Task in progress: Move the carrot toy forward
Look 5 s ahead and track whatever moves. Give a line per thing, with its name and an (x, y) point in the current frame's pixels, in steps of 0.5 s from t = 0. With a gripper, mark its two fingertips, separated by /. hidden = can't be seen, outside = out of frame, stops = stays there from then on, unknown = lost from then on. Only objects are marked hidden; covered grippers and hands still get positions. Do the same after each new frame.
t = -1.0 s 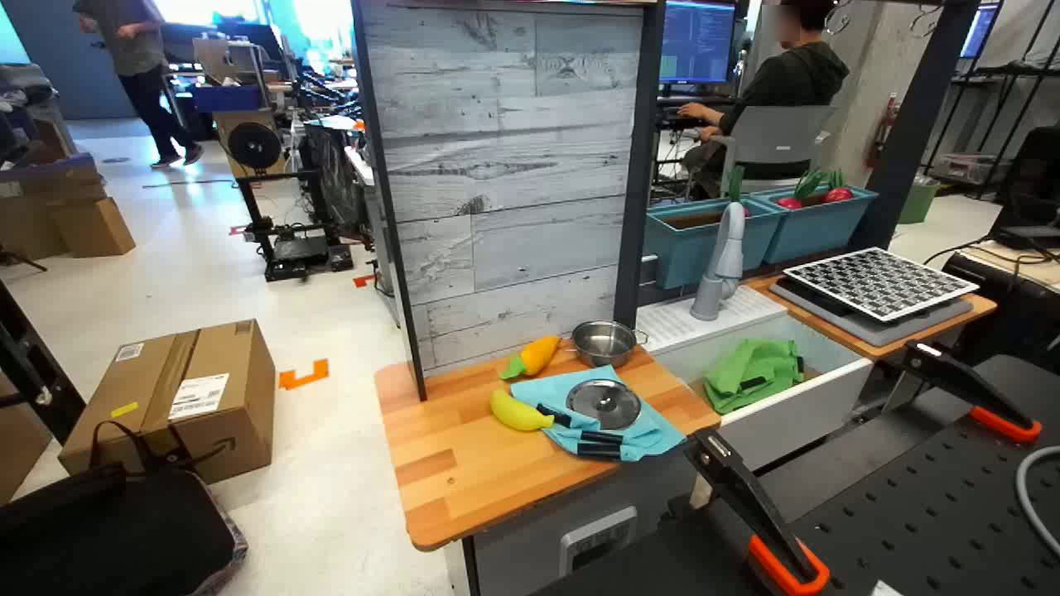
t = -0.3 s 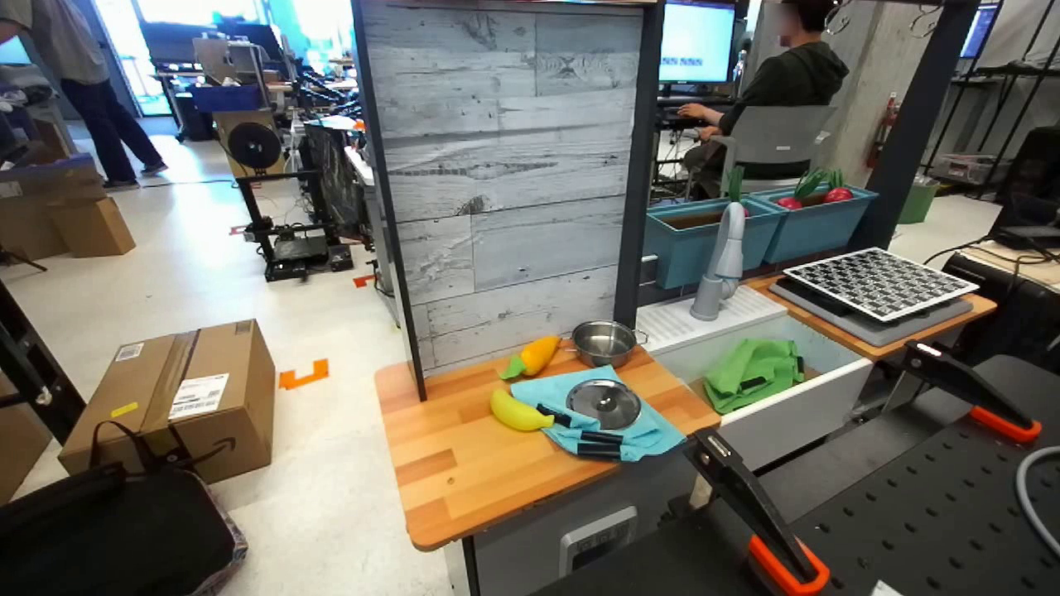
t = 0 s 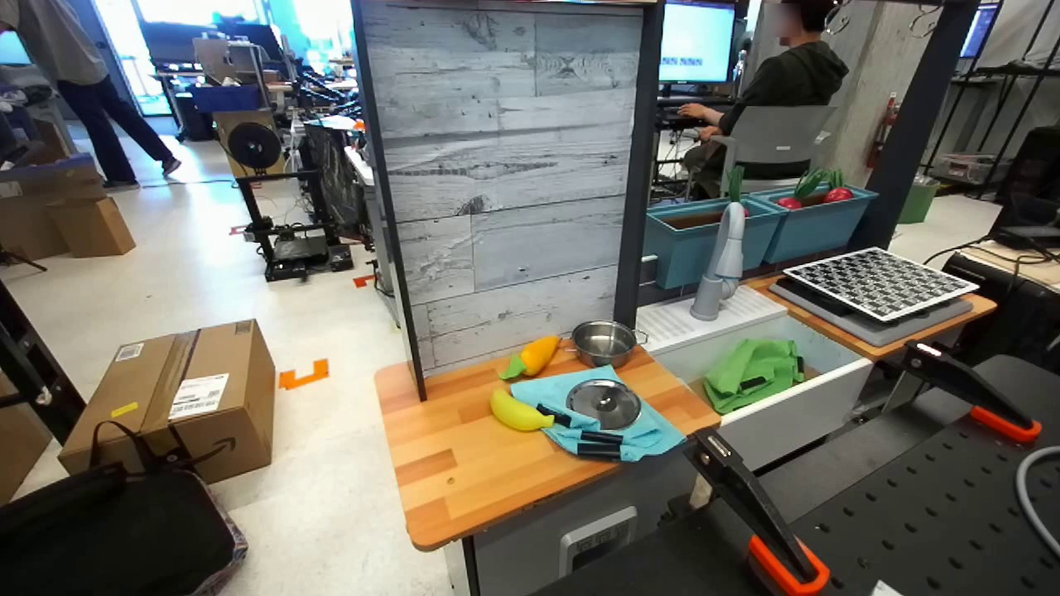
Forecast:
orange carrot toy: (532, 358) (532, 358) (532, 358) (532, 358) (532, 358) (532, 358) (530, 358) (528, 358) (531, 360) (523, 361) (500, 356)
gripper: outside outside (792, 93)/(699, 94) (670, 221)/(589, 208) (605, 292)/(534, 280) (588, 334)/(525, 328) (582, 344)/(522, 343) (568, 344)/(512, 350) (558, 355)/(531, 359) (542, 356)/(535, 357) (511, 314)/(503, 315)

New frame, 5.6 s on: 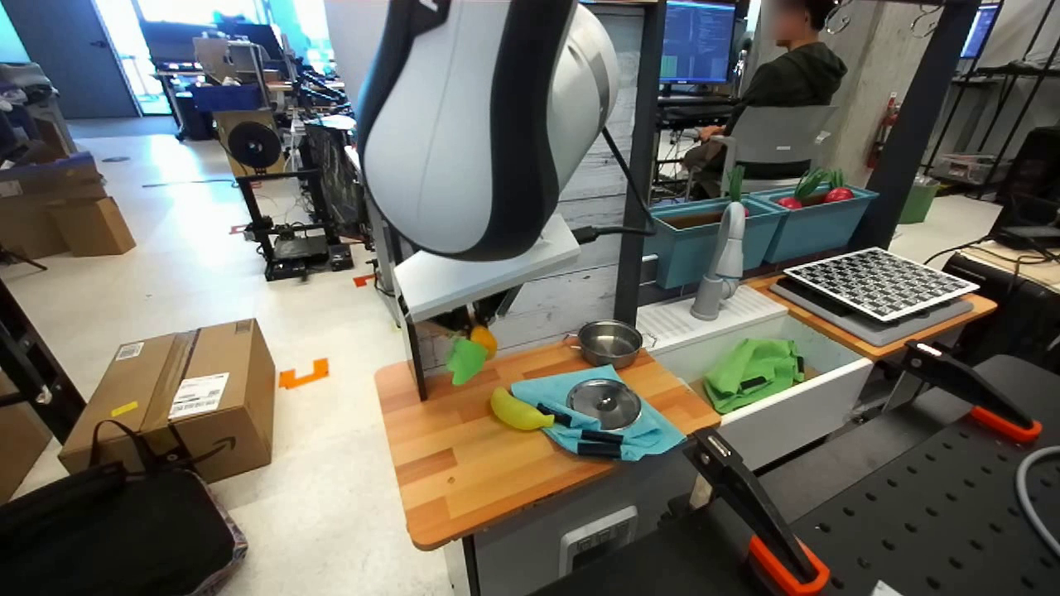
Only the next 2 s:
orange carrot toy: (472, 351) (476, 394) (482, 433) (496, 445) (502, 444)
gripper: (482, 336)/(474, 339) (469, 385)/(462, 391) (479, 414)/(473, 421) (492, 424)/(487, 432) (504, 396)/(479, 434)

